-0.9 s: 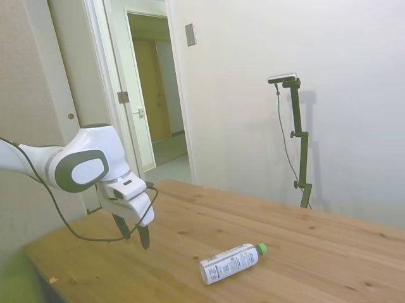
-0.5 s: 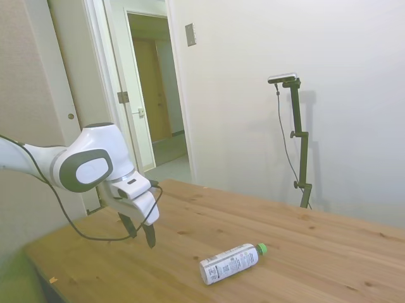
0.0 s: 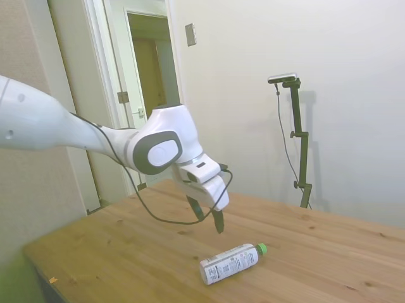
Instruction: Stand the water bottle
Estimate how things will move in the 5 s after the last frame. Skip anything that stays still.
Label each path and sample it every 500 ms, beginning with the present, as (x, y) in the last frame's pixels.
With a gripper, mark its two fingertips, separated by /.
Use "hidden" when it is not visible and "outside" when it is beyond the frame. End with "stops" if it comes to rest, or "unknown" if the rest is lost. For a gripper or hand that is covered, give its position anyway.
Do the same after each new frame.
white bottle with green cap: (232, 263) (232, 263) (232, 263) (232, 263) (230, 261) (223, 254) (208, 218) (213, 207) (238, 199) (258, 193) (263, 196)
gripper: (220, 230)/(203, 220) (262, 241)/(243, 229) (270, 257)/(252, 244) (269, 261)/(251, 248) (262, 258)/(250, 248) (252, 249)/(248, 244) (233, 202)/(229, 198) (238, 185)/(236, 182) (259, 176)/(257, 172) (268, 167)/(267, 164) (269, 175)/(267, 172)

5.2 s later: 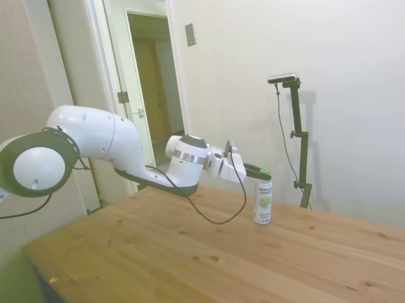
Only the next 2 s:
gripper: (267, 178)/(266, 175) (268, 180)/(266, 177) (266, 181)/(263, 175) (242, 172)/(237, 164) (208, 187)/(199, 179)

